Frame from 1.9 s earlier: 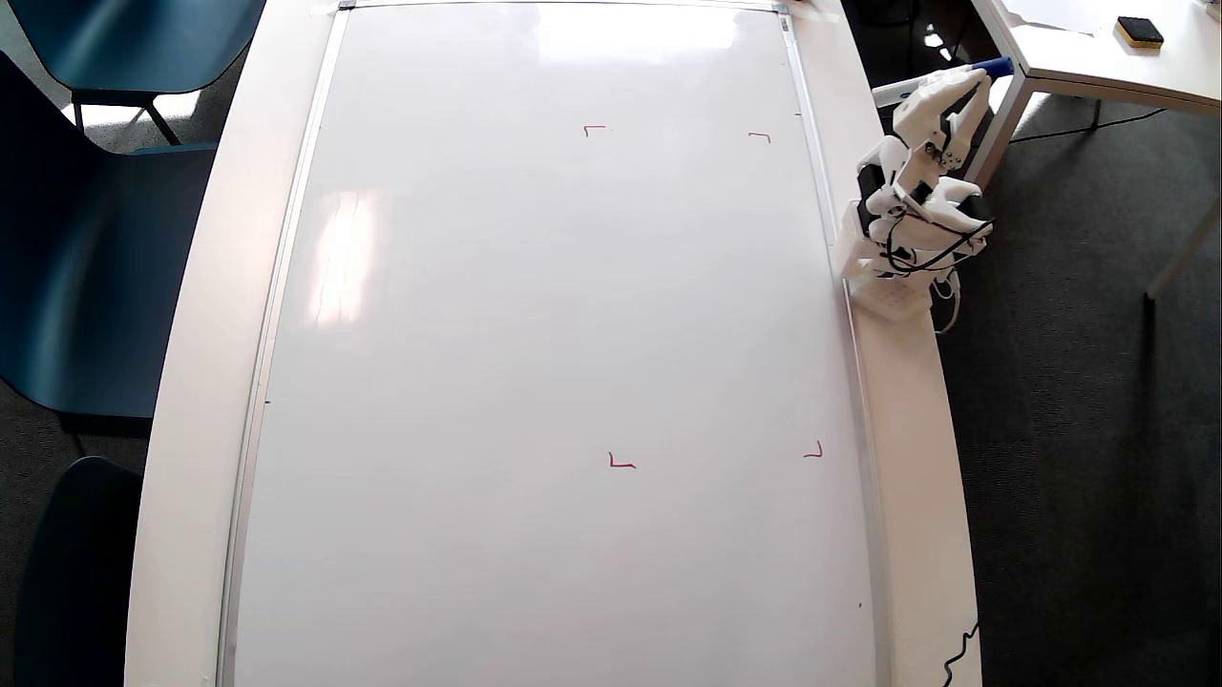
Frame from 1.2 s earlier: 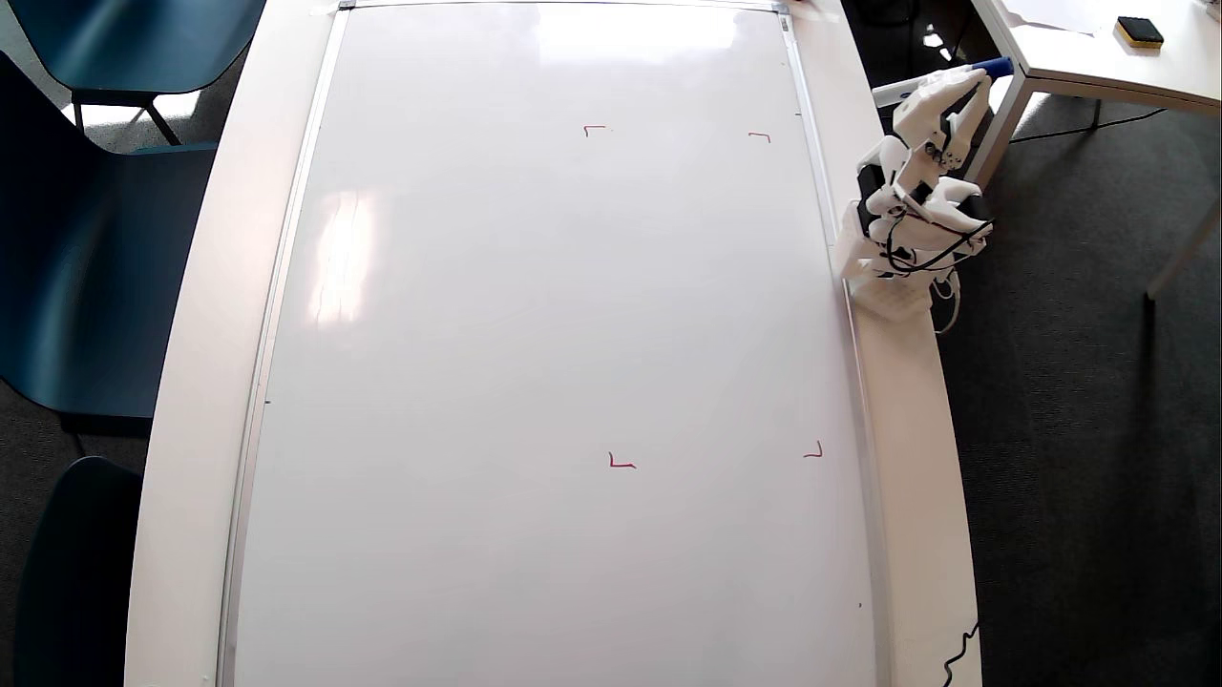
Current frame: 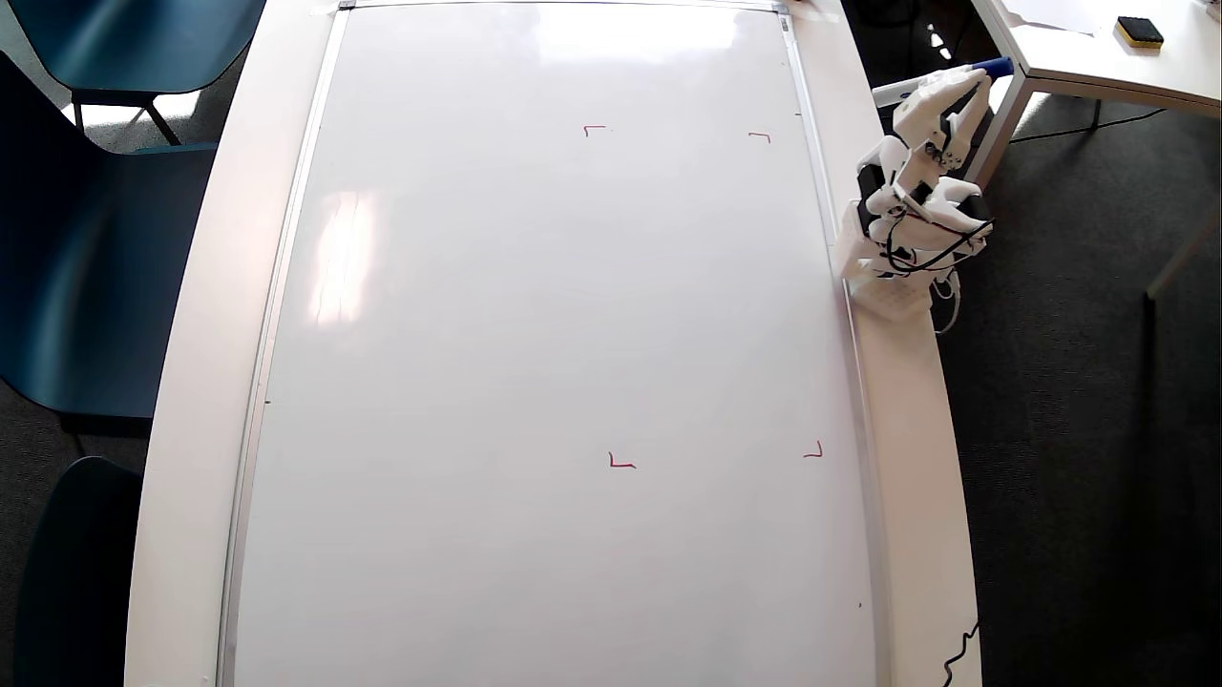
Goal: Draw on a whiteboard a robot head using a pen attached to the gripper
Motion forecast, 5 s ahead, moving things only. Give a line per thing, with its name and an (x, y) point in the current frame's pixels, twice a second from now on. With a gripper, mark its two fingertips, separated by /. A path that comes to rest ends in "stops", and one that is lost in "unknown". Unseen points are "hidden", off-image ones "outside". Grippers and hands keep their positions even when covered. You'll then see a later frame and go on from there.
white marker with blue cap: (939, 82) (939, 82) (939, 82) (938, 81) (930, 77) (923, 73) (894, 87) (832, 128) (770, 169) (709, 197) (688, 227)
gripper: (994, 75)/(994, 75) (994, 75)/(994, 75) (994, 75)/(994, 75) (994, 75)/(994, 75) (994, 75)/(994, 75) (993, 75)/(993, 74) (928, 15)/(928, 15) (656, 83)/(656, 83) (704, 216)/(704, 216) (657, 234)/(657, 234) (639, 281)/(639, 280)

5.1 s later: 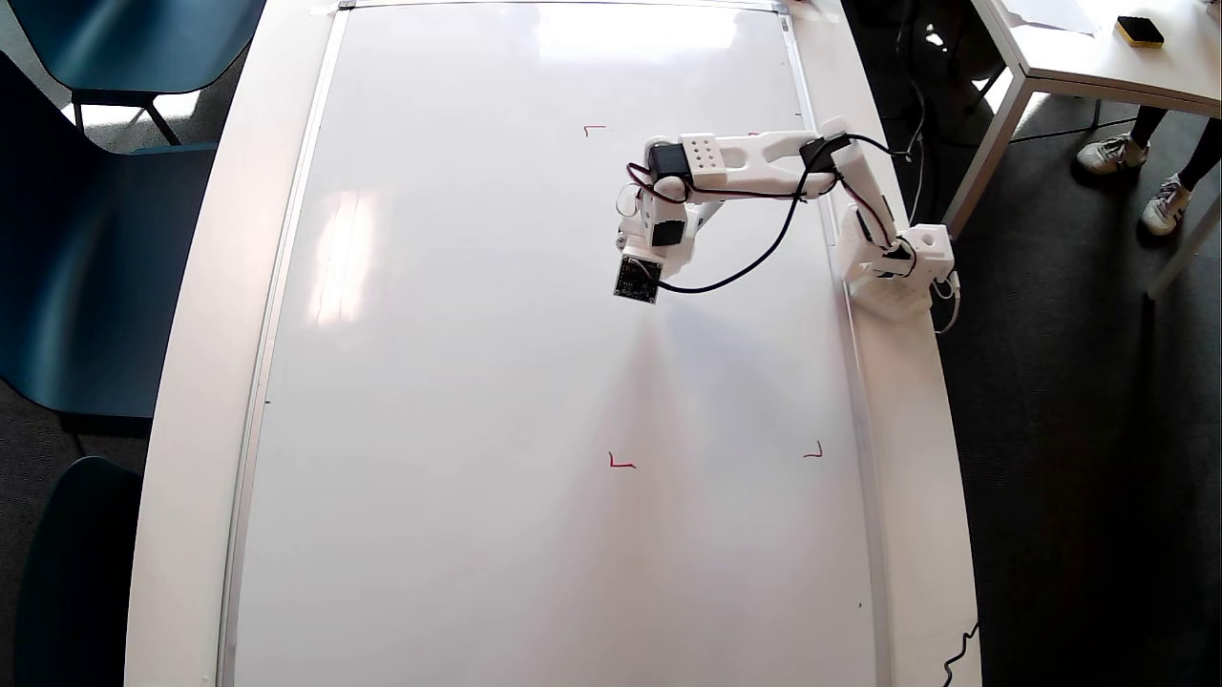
white marker with blue cap: (685, 233) (674, 242) (682, 240) (696, 236) (719, 229) (742, 222) (757, 212) (760, 194) (757, 172) (751, 148) (744, 127)
gripper: (638, 286)/(638, 286) (629, 296)/(629, 296) (633, 295)/(633, 295) (660, 287)/(660, 287) (693, 284)/(693, 284) (721, 278)/(721, 278) (739, 270)/(739, 270) (741, 251)/(741, 251) (737, 222)/(737, 222) (722, 196)/(722, 196) (715, 168)/(715, 167)

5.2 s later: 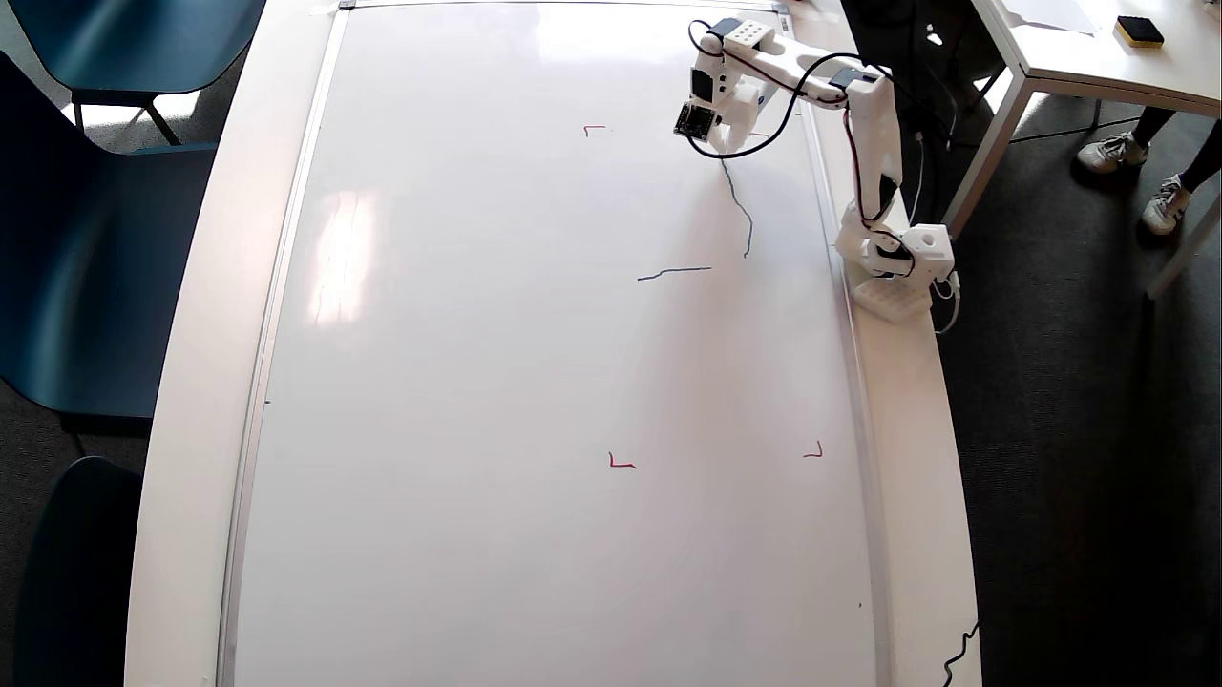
white marker with blue cap: (741, 118) (726, 107) (698, 116) (676, 124) (662, 131) (654, 145) (648, 163) (649, 186) (651, 208) (657, 219) (669, 234)
gripper: (713, 159)/(713, 158) (690, 142)/(690, 142) (666, 160)/(666, 160) (641, 165)/(641, 164) (622, 172)/(623, 172) (610, 186)/(613, 175) (603, 217)/(606, 205) (612, 241)/(613, 228) (612, 263)/(612, 250) (618, 272)/(617, 258) (627, 289)/(625, 275)

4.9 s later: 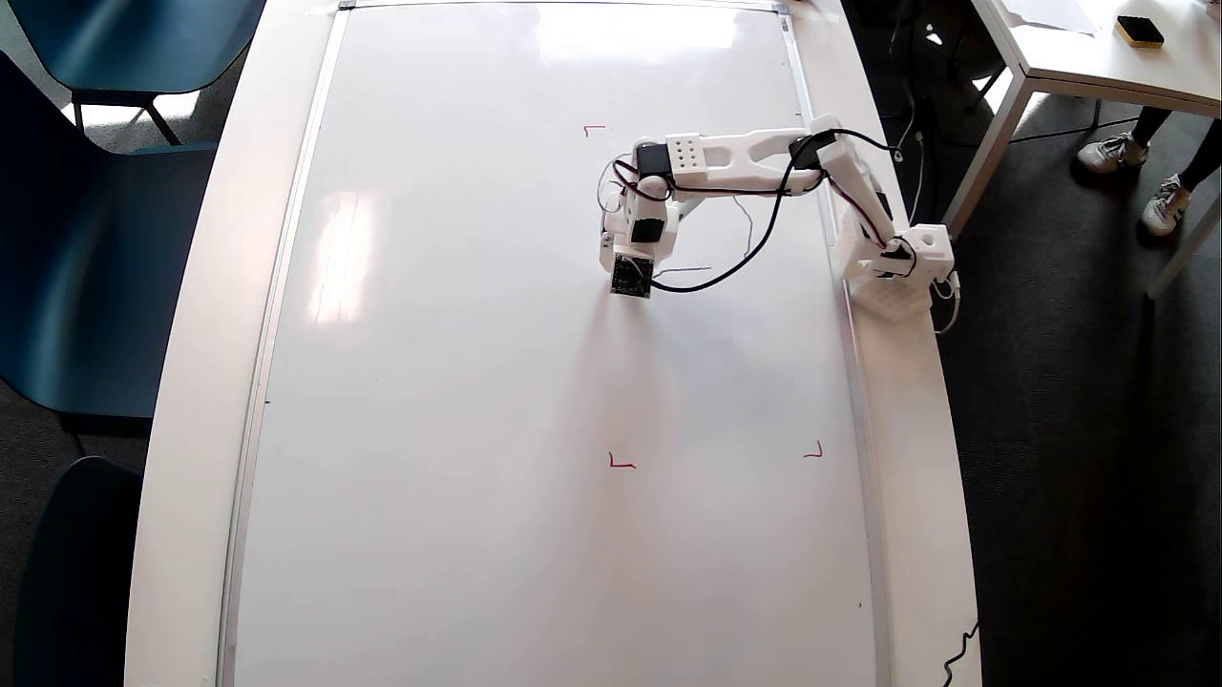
white marker with blue cap: (666, 233) (678, 239) (685, 233) (697, 217) (706, 199) (695, 199) (682, 208) (680, 211) (691, 210) (693, 196) (690, 188)
gripper: (624, 286)/(623, 272) (635, 293)/(633, 280) (644, 289)/(642, 276) (652, 268)/(651, 255) (679, 246)/(680, 233) (653, 247)/(654, 234) (646, 261)/(646, 248) (651, 264)/(651, 251) (665, 264)/(665, 251) (667, 245)/(668, 233) (659, 233)/(661, 221)

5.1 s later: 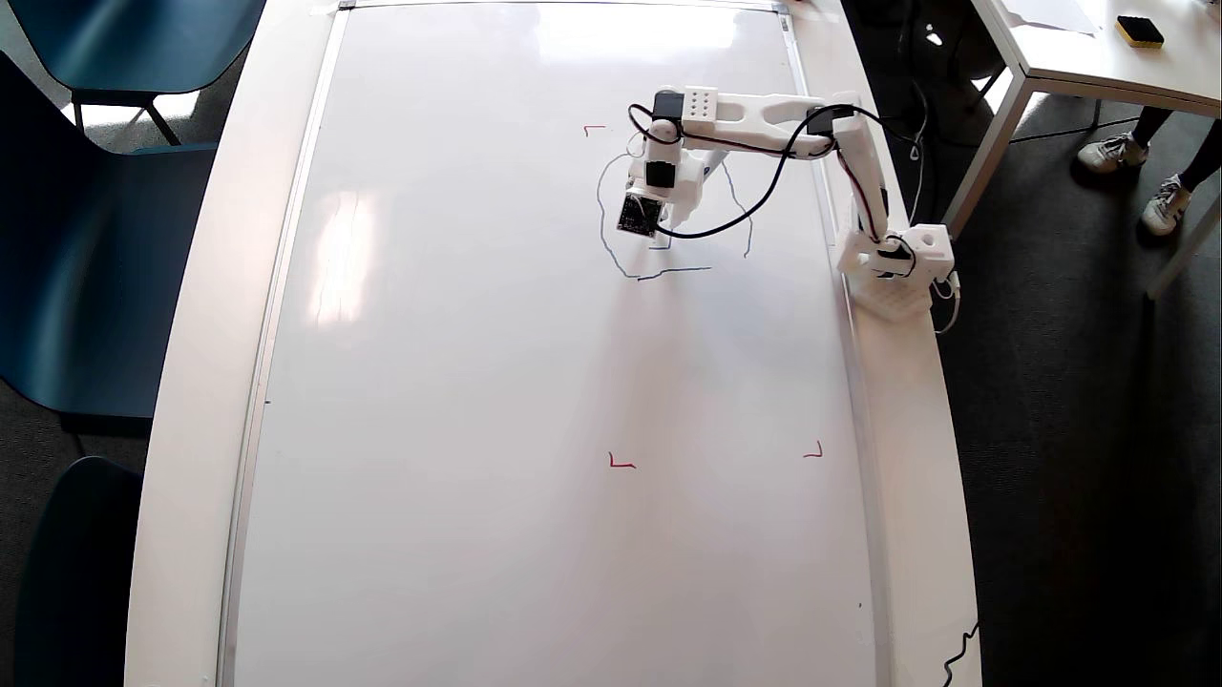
white marker with blue cap: (689, 187) (680, 189) (678, 206) (678, 200) (678, 189) (687, 179) (695, 168) (695, 150) (686, 157) stops
gripper: (655, 233)/(657, 220) (649, 236)/(650, 224) (645, 254)/(645, 242) (645, 251)/(645, 238) (646, 236)/(647, 224) (664, 238)/(665, 226) (657, 218)/(659, 206) (660, 186)/(663, 175) (646, 201)/(648, 190) (643, 210)/(645, 198) (656, 215)/(658, 203)

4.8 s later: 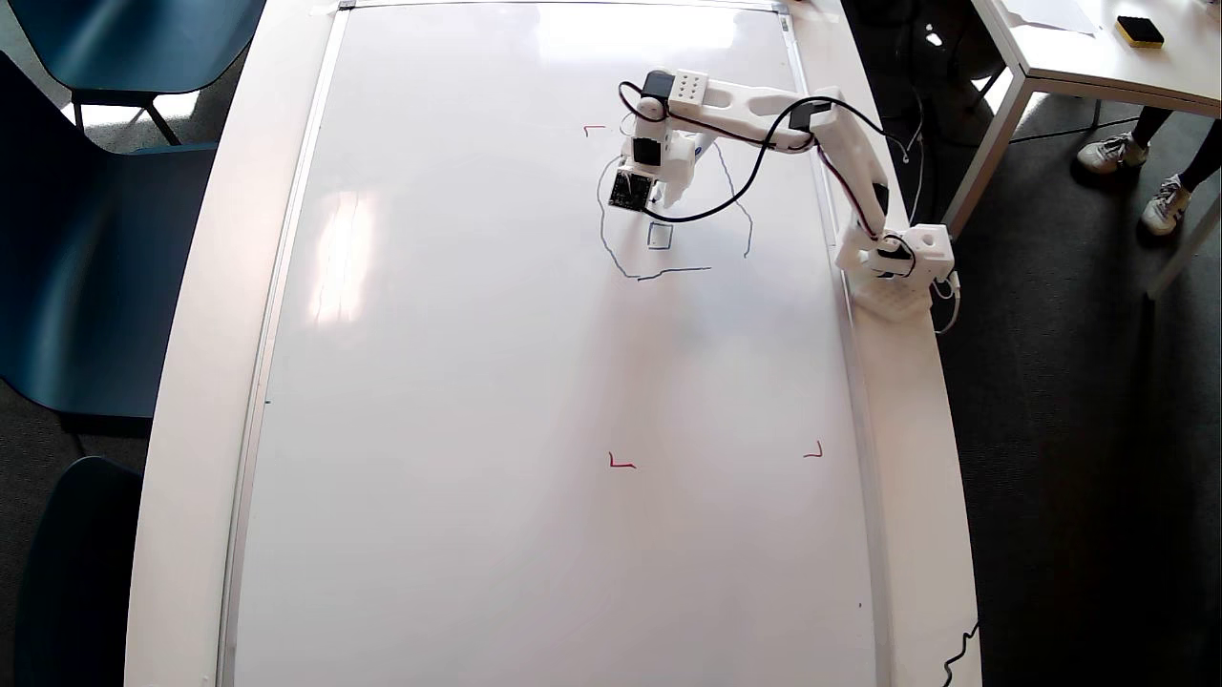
white marker with blue cap: (678, 168) (691, 160) (695, 147) (691, 143) (685, 146) (679, 151) (671, 162) (674, 168) (676, 156) (735, 139) (731, 164)
gripper: (649, 214)/(652, 202) (662, 208)/(665, 196) (668, 194)/(671, 183) (656, 185)/(659, 174) (651, 189)/(654, 178) (646, 197)/(649, 186) (637, 214)/(638, 202) (644, 216)/(646, 204) (646, 201)/(649, 190) (691, 192)/(692, 179) (695, 218)/(695, 206)

